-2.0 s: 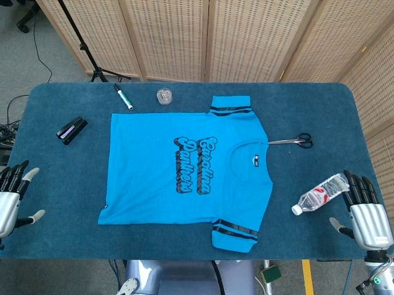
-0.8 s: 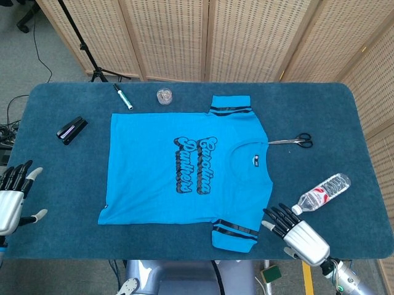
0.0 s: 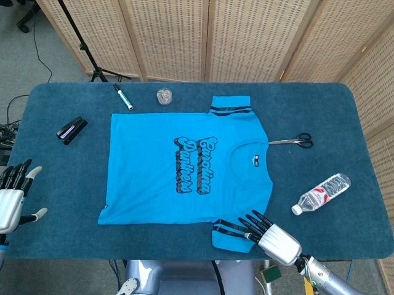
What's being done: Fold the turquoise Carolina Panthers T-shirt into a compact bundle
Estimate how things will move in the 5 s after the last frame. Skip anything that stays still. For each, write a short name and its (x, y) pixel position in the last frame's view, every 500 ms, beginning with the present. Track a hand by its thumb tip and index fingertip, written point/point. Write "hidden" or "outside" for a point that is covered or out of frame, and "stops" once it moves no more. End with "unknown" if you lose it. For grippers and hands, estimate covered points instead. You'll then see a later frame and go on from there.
left robot hand: (46, 210)/(41, 167) (47, 210)/(43, 168) (47, 210)/(43, 168) (47, 210)/(43, 168) (48, 211)/(44, 169) (54, 213)/(53, 173) (72, 222)/(76, 185) (91, 229)/(100, 206) (96, 227)/(105, 206) (99, 226)/(109, 206) (103, 226)/(112, 206)
right robot hand: (261, 247)/(246, 235) (253, 245)/(240, 235) (250, 242)/(239, 233) (248, 242)/(237, 233) (250, 244)/(239, 235) (253, 245)/(242, 237) (256, 244)/(244, 235) stops

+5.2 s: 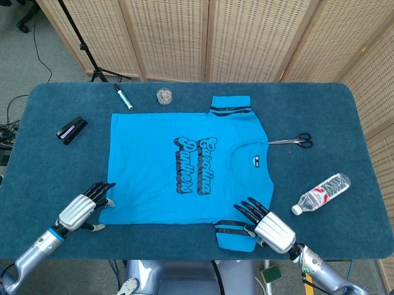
turquoise Carolina Panthers T-shirt: (190, 170) (190, 170) (191, 170) (191, 170) (191, 171) (191, 180) (191, 192) (190, 202) (189, 206) stops
left robot hand: (104, 226)/(113, 206) (104, 221)/(112, 208) (104, 214)/(110, 209) (102, 211)/(108, 208) (100, 213)/(106, 210) (98, 222)/(105, 219) (100, 237)/(107, 235) (97, 248)/(104, 245) (95, 252)/(102, 250) (94, 256)/(101, 254) (97, 246)/(103, 244)
right robot hand: (258, 242)/(246, 233) (258, 242)/(246, 233) (258, 242)/(246, 233) (259, 242)/(247, 234) (261, 247)/(250, 239) (262, 261)/(254, 255) (262, 277)/(253, 271) (263, 292)/(254, 287) (264, 294)/(255, 292) (265, 294)/(256, 294) (264, 293)/(255, 287)

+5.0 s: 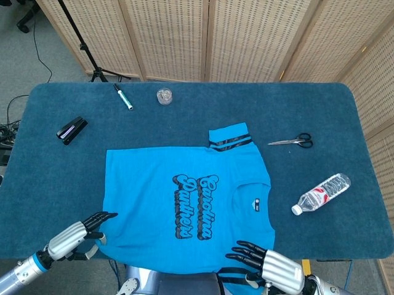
turquoise Carolina Panthers T-shirt: (190, 209) (191, 203) (191, 187) (190, 179) (188, 175) (188, 172) (188, 171) (189, 171) (190, 170) stops
left robot hand: (97, 246)/(103, 244) (102, 226)/(109, 223) (103, 194)/(110, 191) (104, 171)/(110, 167) (104, 158)/(110, 154) (103, 153)/(109, 149) (103, 151)/(105, 135) (99, 149)/(98, 125) (94, 147)/(92, 122) (95, 147)/(94, 122) (95, 151)/(95, 125)
right robot hand: (264, 293)/(255, 287) (262, 258)/(256, 251) (256, 226)/(252, 219) (238, 188)/(237, 181) (226, 162)/(226, 156) (222, 150)/(223, 145) (222, 146)/(223, 141) (223, 139)/(226, 134) (226, 128)/(229, 124) (229, 127)/(231, 121) (238, 124)/(239, 86)

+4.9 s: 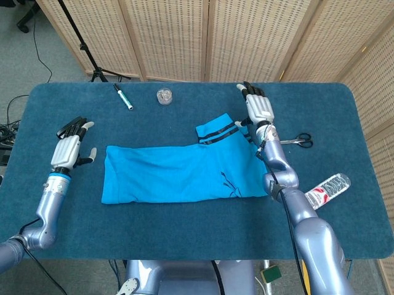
turquoise Carolina Panthers T-shirt: (191, 167) (191, 167) (191, 167) (191, 167) (191, 167) (191, 167) (191, 167) (191, 167) (191, 168) (188, 167) (173, 170)
left robot hand: (95, 149)/(94, 124) (97, 159)/(101, 132) (89, 186)/(99, 159) (90, 200)/(102, 173) (97, 205)/(110, 179) (101, 208)/(114, 182) (107, 205)/(118, 180) (110, 203)/(119, 183) (106, 201)/(113, 190) (98, 198)/(105, 188) (77, 194)/(84, 184)
right robot hand: (236, 123)/(238, 85) (246, 130)/(246, 90) (291, 157)/(295, 115) (312, 185)/(321, 141) (318, 194)/(327, 149) stops

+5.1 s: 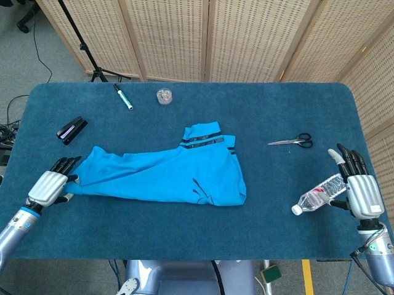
turquoise Carolina Panthers T-shirt: (169, 171) (149, 174) (129, 176) (124, 177) (126, 177) (143, 177) (150, 177) stops
left robot hand: (73, 194)/(79, 184) (50, 190)/(55, 180) (28, 189)/(33, 178) (28, 184)/(32, 173) (38, 177)/(43, 165) (91, 176)/(102, 165) (130, 189)/(143, 180) (153, 205)/(165, 198) (160, 205)/(184, 184) (140, 198)/(166, 173) (120, 191)/(145, 166)

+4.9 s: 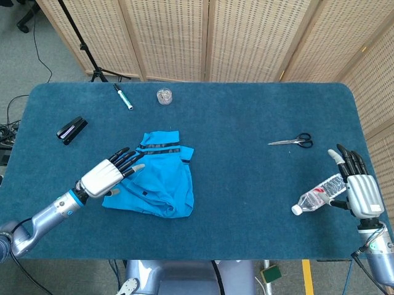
left robot hand: (119, 191)/(144, 166) (124, 190)/(148, 165) (130, 189)/(147, 173) (131, 189)/(140, 181) (132, 187)/(138, 182) (142, 181)/(149, 175) (156, 173)/(163, 168) (170, 170)/(177, 165) (181, 170)/(188, 166) (187, 171)/(194, 166) (191, 171)/(198, 166)
right robot hand: (319, 194)/(329, 151) (319, 194)/(329, 151) (320, 194)/(329, 150) (320, 194)/(329, 150) (320, 194)/(329, 150) (320, 193)/(330, 150) (321, 192)/(332, 149) (323, 191)/(333, 148) (324, 191)/(334, 148) stops

